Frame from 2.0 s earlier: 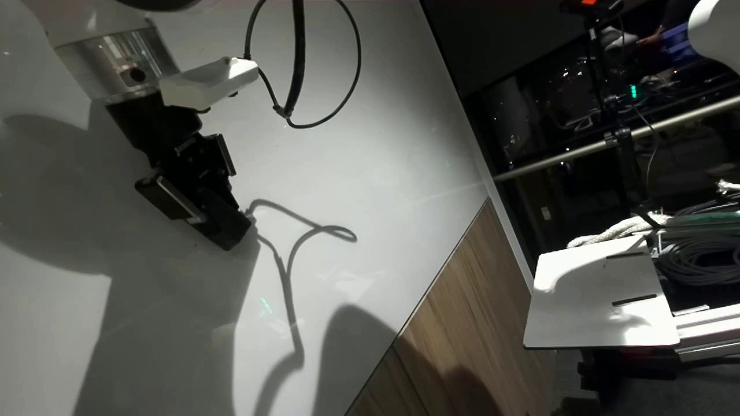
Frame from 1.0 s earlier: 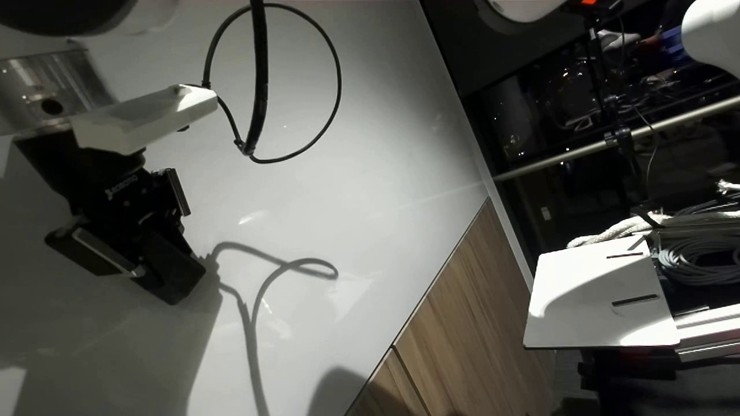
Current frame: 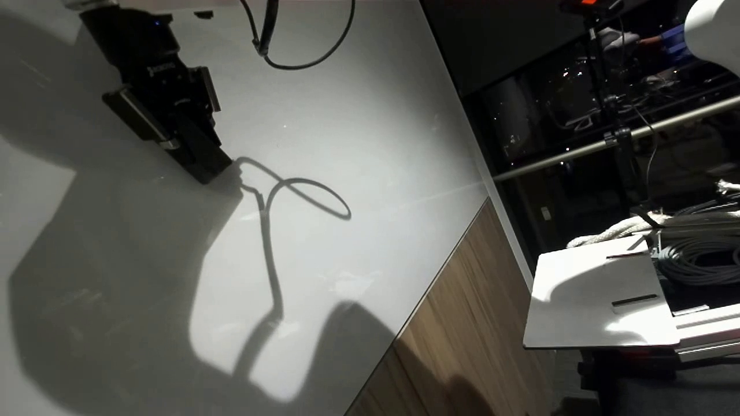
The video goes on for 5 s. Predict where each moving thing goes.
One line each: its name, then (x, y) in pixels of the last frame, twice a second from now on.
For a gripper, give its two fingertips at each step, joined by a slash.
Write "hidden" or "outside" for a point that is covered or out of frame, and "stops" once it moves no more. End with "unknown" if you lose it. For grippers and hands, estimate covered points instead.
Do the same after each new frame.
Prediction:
black whiteboard eraser: (195, 147) (246, 132) (306, 142) (378, 188) (458, 230) (548, 259) (543, 250) (539, 241) (553, 254) (569, 261) (569, 261)
gripper: (215, 148)/(192, 163) (255, 108)/(237, 120) (325, 141)/(313, 154) (395, 185)/(388, 200) (468, 224)/(466, 242) (566, 253)/(570, 272) (550, 235)/(552, 251) (552, 240)/(553, 255) (568, 253)/(570, 267) (584, 258)/(587, 272) (583, 256)/(587, 273)

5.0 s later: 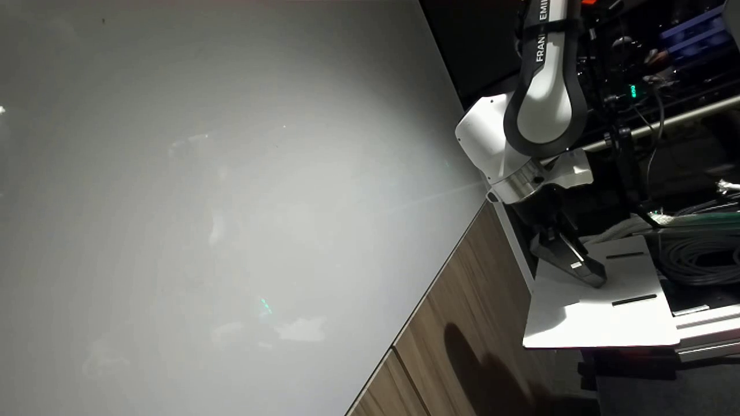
black whiteboard eraser: (569, 261) (556, 283) stops
gripper: (583, 256)/(587, 273) (582, 250)/(587, 275) (580, 251)/(586, 276) (584, 254)/(594, 280) (595, 253)/(607, 279) (596, 252)/(611, 277) (581, 249)/(595, 273) (575, 246)/(588, 271) (572, 241)/(584, 264) (558, 216)/(569, 236) (560, 215)/(571, 236)

